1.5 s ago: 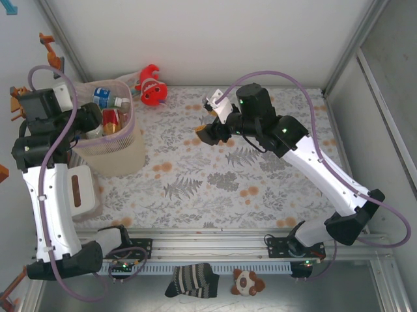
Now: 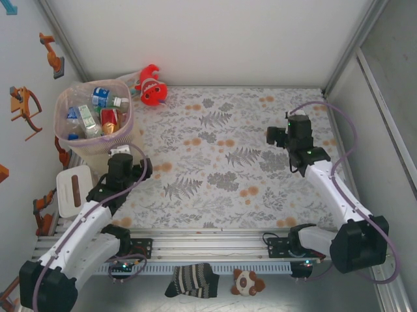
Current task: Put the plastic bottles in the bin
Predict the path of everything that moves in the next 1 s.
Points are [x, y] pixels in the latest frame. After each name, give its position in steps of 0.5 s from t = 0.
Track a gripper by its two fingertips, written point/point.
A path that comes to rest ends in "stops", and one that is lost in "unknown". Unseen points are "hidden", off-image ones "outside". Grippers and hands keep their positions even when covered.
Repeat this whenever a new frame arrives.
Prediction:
beige bin with pink liner: [101, 127] [99, 117] [98, 107]
robot's left gripper: [124, 165]/[145, 161] [104, 164]/[127, 157] [111, 149]/[133, 146]
robot's right gripper: [273, 130]/[298, 132] [281, 137]/[303, 140] [287, 144]/[309, 149]

